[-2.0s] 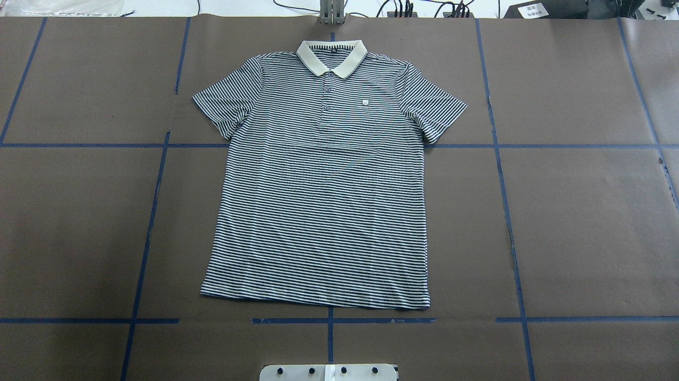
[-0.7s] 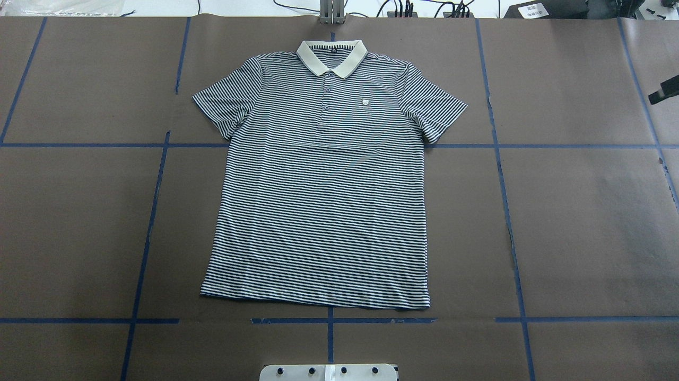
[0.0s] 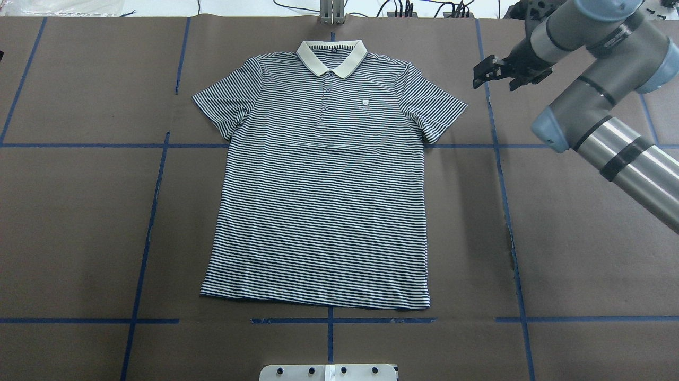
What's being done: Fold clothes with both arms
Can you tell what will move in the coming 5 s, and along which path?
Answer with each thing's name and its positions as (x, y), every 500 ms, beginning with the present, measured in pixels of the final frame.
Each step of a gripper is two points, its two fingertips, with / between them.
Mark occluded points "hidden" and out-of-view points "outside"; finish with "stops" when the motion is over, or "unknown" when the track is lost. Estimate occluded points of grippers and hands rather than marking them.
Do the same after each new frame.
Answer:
robot's left gripper: outside outside/(5, 55) outside/(5, 53) outside/(5, 54) outside/(5, 54) outside/(5, 53) outside/(6, 53) outside/(4, 54) outside/(5, 54) outside/(18, 45) (70, 45)/(109, 47)
robot's right gripper: (477, 85)/(510, 87) (443, 101)/(476, 103) (446, 104)/(477, 104) (449, 104)/(472, 104) (454, 105)/(468, 105) (452, 100)/(453, 100) (430, 89)/(431, 89) (384, 88)/(384, 88) (370, 88)/(371, 88) (356, 90)/(378, 89) (349, 78)/(386, 84)

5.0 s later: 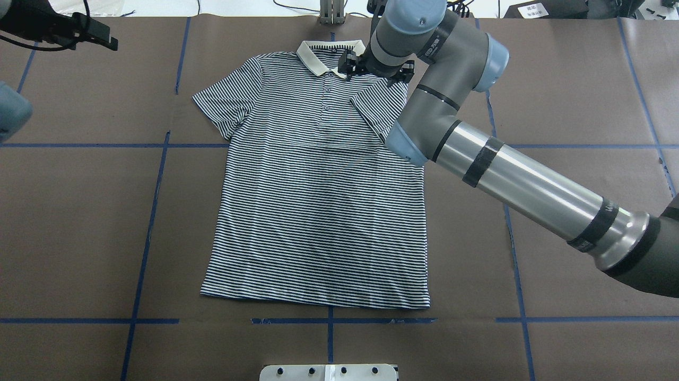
robot's left gripper: (73, 45)/(112, 47) (147, 64)/(184, 60) (172, 85)/(207, 83) (179, 97)/(214, 96) (182, 98)/(214, 97) (184, 97)/(213, 96) (192, 95)/(209, 94) (205, 90)/(206, 90) (228, 72)/(229, 72) (259, 71)/(260, 71) (283, 72)/(284, 72)
robot's right gripper: (350, 78)/(387, 83) (386, 74)/(425, 80) (389, 74)/(428, 79) (389, 74)/(428, 80) (388, 76)/(427, 81) (388, 76)/(428, 81) (389, 76)/(428, 81) stops

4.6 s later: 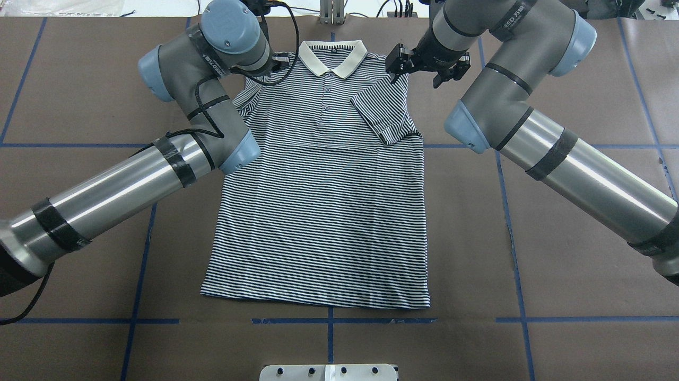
robot's left gripper: (266, 73)/(267, 72) (285, 72)/(286, 72) (289, 71)/(289, 71) (286, 71)/(308, 65) (277, 82)/(312, 76) (213, 99)/(250, 95) (174, 111)/(212, 107) (176, 111)/(214, 105) (180, 110)/(218, 103) (185, 109)/(223, 101) (188, 111)/(226, 102)
robot's right gripper: (393, 81)/(432, 85) (392, 80)/(431, 84) (394, 82)/(433, 86) (396, 84)/(435, 88) (398, 98)/(436, 102) (401, 169)/(441, 177) (389, 272)/(431, 282) (396, 300)/(437, 311) (401, 290)/(442, 302) (405, 285)/(445, 296) (404, 291)/(442, 301)

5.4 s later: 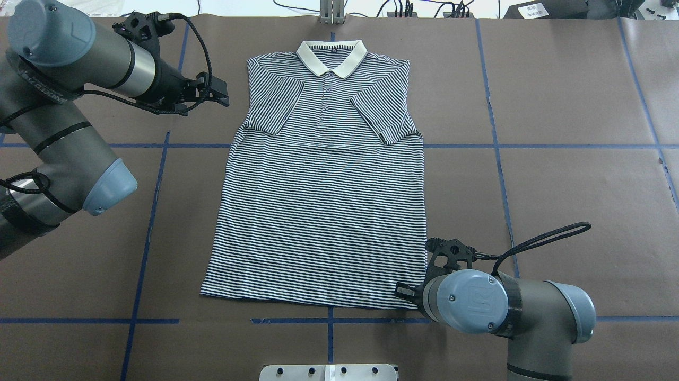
robot's left gripper: (189, 111)/(227, 102) (190, 111)/(228, 102) (190, 161)/(227, 149) (193, 247)/(231, 230) (195, 280)/(233, 262) (192, 289)/(228, 271) (185, 289)/(220, 272) (186, 293)/(221, 277) (187, 297)/(222, 282) (194, 295)/(218, 284) (206, 292)/(214, 288)
robot's right gripper: (410, 295)/(432, 302) (419, 297)/(421, 297) (415, 291)/(416, 291) (413, 286)/(414, 287) (412, 287)/(413, 287) (411, 286)/(413, 287) (412, 286)/(413, 286) (413, 285)/(415, 285) stops

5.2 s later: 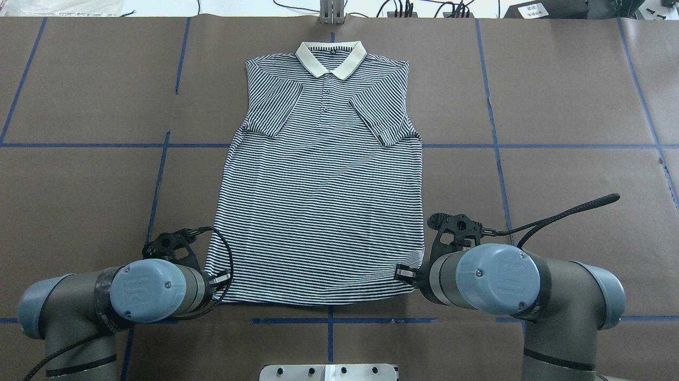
striped polo shirt: (323, 182) (323, 186) (322, 196) (320, 216) (318, 232) (318, 196) (317, 176) (317, 169) (317, 163) stops
robot's left gripper: (211, 290)/(214, 289) (213, 290)/(215, 289) (215, 308)/(217, 307) (210, 356)/(212, 356) (201, 340)/(204, 339) (202, 236)/(203, 235) (203, 170)/(205, 170) (209, 138)/(211, 137) (213, 117)/(214, 117) (213, 115)/(214, 114) (218, 111)/(220, 111)
robot's right gripper: (415, 280)/(416, 281) (414, 281)/(415, 281) (415, 295)/(417, 295) (445, 332)/(446, 332) (431, 298)/(432, 298) (431, 214)/(432, 214) (421, 157)/(422, 157) (408, 123)/(409, 123) (400, 101)/(401, 102) (406, 89)/(407, 89) (404, 89)/(405, 89)

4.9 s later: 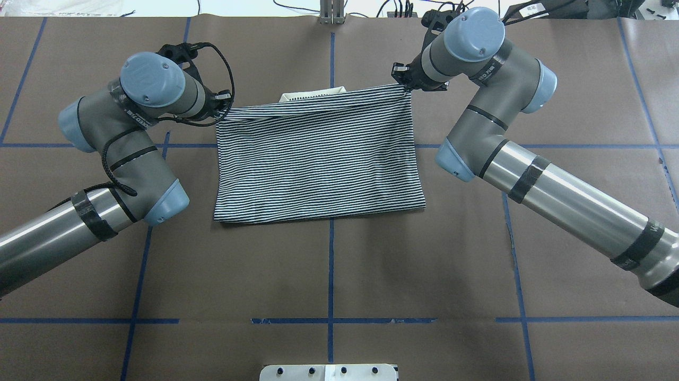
striped polo shirt: (317, 158) (317, 159) (317, 160) (317, 160) (317, 160) (317, 160) (324, 163) (333, 168) (389, 228) (407, 267) (407, 267)
robot's left gripper: (217, 112)/(218, 112) (222, 109)/(223, 109) (207, 102)/(231, 94) (205, 97)/(242, 85) (212, 96)/(249, 82) (213, 96)/(249, 82) (212, 97)/(248, 83) (213, 96)/(250, 82) (222, 103)/(258, 88) (231, 113)/(268, 98) (248, 173)/(283, 155)
robot's right gripper: (405, 88)/(406, 88) (400, 95)/(401, 95) (389, 96)/(410, 102) (396, 127)/(431, 135) (401, 174)/(436, 180) (401, 194)/(432, 197) (416, 197)/(418, 197) (439, 213)/(440, 213) (481, 298)/(481, 298) (483, 375)/(486, 374) (433, 329)/(463, 324)

